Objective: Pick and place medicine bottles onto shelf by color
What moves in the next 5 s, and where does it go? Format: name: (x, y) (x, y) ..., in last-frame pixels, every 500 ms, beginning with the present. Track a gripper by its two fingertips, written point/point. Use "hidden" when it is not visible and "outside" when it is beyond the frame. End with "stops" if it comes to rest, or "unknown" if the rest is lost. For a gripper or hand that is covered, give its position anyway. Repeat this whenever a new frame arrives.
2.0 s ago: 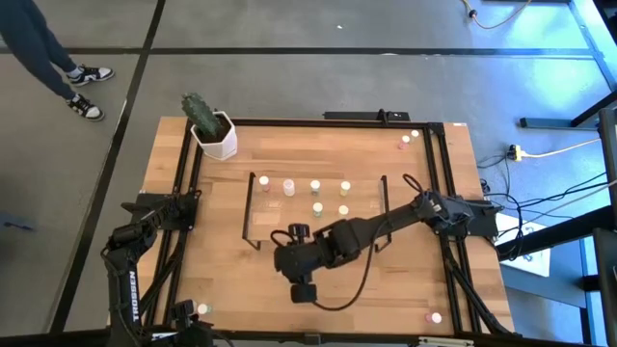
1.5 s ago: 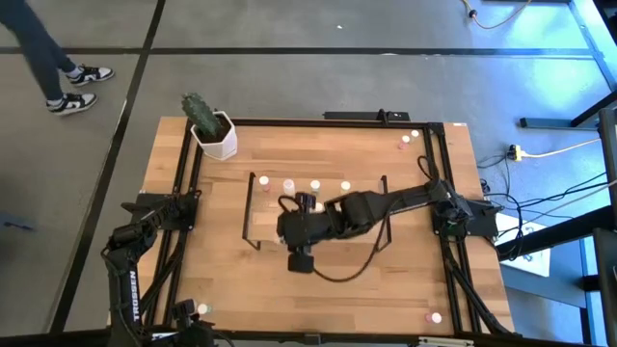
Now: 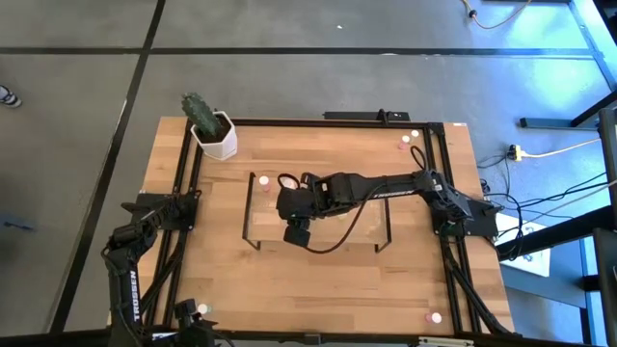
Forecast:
robot's left gripper: (217, 325)/(220, 343) (217, 325)/(220, 343) (217, 325)/(220, 343) (217, 325)/(220, 343) (217, 325)/(220, 344) (212, 329)/outside (207, 329)/(211, 345) (213, 327)/(220, 343) (222, 323)/(229, 339) (229, 321)/(236, 337) (233, 319)/(240, 334)
robot's right gripper: (289, 216)/(292, 206) (290, 218)/(292, 208) (289, 218)/(292, 208) (287, 218)/(292, 203) (291, 222)/(295, 206) (313, 273)/(309, 254) (328, 301)/(324, 280) (354, 285)/(355, 265) (380, 318)/(381, 297) (412, 326)/(418, 308) (433, 325)/(443, 311)

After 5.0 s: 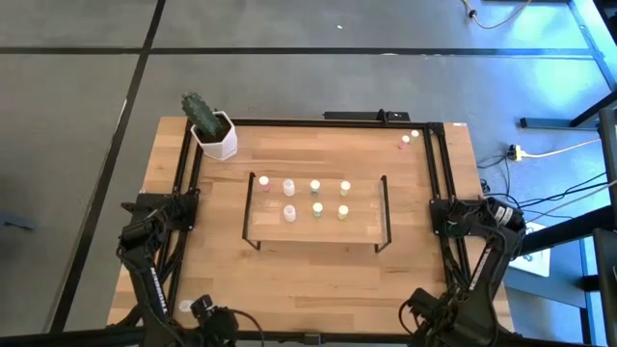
robot's right gripper: (433, 325)/(443, 311) (433, 327)/(442, 313) (437, 331)/(445, 317) (435, 335)/(444, 320) (435, 335)/(444, 320) (434, 332)/(441, 317) (433, 328)/(441, 313) (435, 323)/(442, 308) (432, 318)/(436, 308) (432, 317)/(436, 310) (416, 319)/(419, 311)

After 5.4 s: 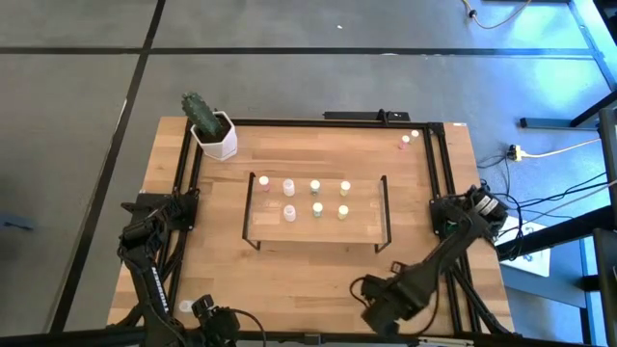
robot's left gripper: (233, 319)/(240, 335) (233, 319)/(240, 335) (233, 319)/(240, 335) (236, 316)/(244, 332) (246, 309)/(254, 324) stops
robot's right gripper: (387, 306)/(389, 298) (353, 294)/(355, 285) (336, 295)/(337, 286) (342, 293)/(343, 285) (346, 294)/(348, 286) (346, 294)/(348, 285) (351, 290)/(353, 282) (352, 291)/(354, 283) (351, 289)/(353, 282) (351, 290)/(353, 281) (352, 295)/(356, 282)

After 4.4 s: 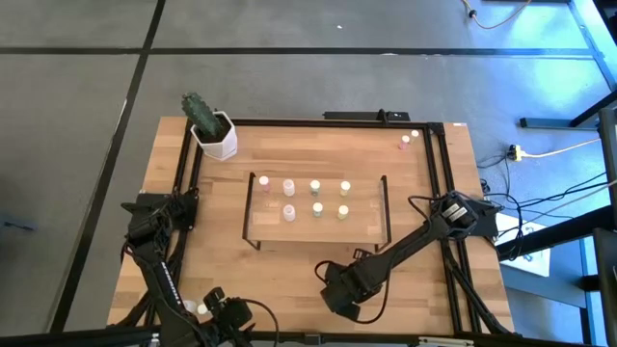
robot's left gripper: (246, 309)/(255, 323) (246, 309)/(255, 323) (247, 308)/(255, 323) (268, 309)/(271, 326) (313, 295)/(314, 313) (340, 295)/(340, 313) (345, 300)/(346, 318) (344, 303)/(345, 320) (346, 302)/(345, 320) (351, 290)/(352, 310) (351, 278)/(354, 297)
robot's right gripper: (351, 290)/(353, 282) (350, 293)/(354, 279) (349, 290)/(353, 276) (345, 288)/(350, 272) (369, 313)/(371, 294) (390, 330)/(386, 311) (389, 329)/(385, 310) (385, 342)/(381, 321) outside/(378, 330) stops

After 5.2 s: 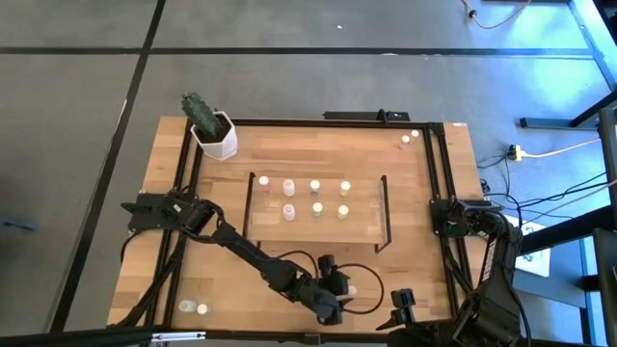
pink bottle with white cap: (351, 290) (351, 290) (351, 290) (351, 290) (351, 289) (347, 296) (337, 308) (319, 296) (295, 265) (273, 227) (261, 211)
robot's left gripper: (351, 279)/(353, 298) (352, 279)/(354, 298) (352, 279)/(354, 298) (353, 280)/(355, 298) (354, 283)/(356, 294) (351, 292)/(352, 299) (339, 308)/(339, 316) (326, 300)/(327, 308) (299, 260)/(302, 268) (272, 212)/(277, 218) (261, 204)/(267, 209)
robot's right gripper: outside/(377, 330) outside/(377, 330) outside/(377, 330) outside/(377, 331) outside/(377, 331) outside/(377, 331) outside/(377, 331) outside/(371, 327) (354, 319)/(356, 298) (340, 298)/(344, 278) (337, 294)/(341, 275)

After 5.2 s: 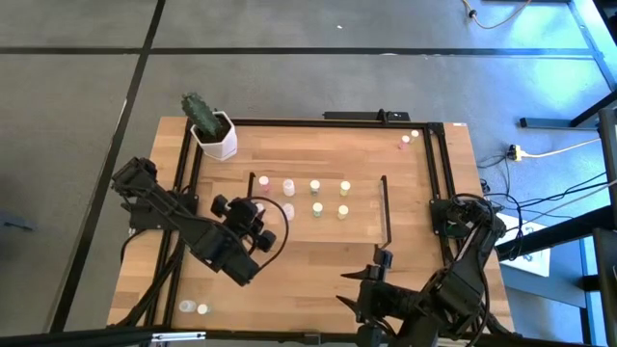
robot's left gripper: (259, 206)/(265, 210) (266, 204)/(271, 208) (268, 205)/(273, 209) (264, 199)/(269, 203) (264, 200)/(270, 203) (265, 202)/(270, 206) (265, 199)/(271, 203) (262, 198)/(273, 204) (260, 196)/(274, 205) (262, 202)/(275, 215) (239, 260)/(244, 280)

